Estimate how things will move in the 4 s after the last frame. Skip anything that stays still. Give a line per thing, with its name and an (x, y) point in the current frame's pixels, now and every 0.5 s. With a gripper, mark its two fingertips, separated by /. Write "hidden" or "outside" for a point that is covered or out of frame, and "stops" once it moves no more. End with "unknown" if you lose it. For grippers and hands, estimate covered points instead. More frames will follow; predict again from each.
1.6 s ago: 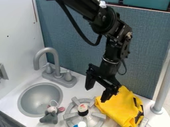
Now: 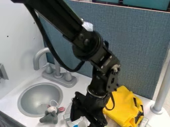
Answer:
blue and white toy: (80, 125) (80, 125) (86, 125) hidden hidden hidden hidden hidden hidden
black robot gripper: (73, 120)/(88, 126) (74, 125)/(87, 126) (82, 126)/(92, 126) outside outside outside outside outside (96, 105)/(119, 117)

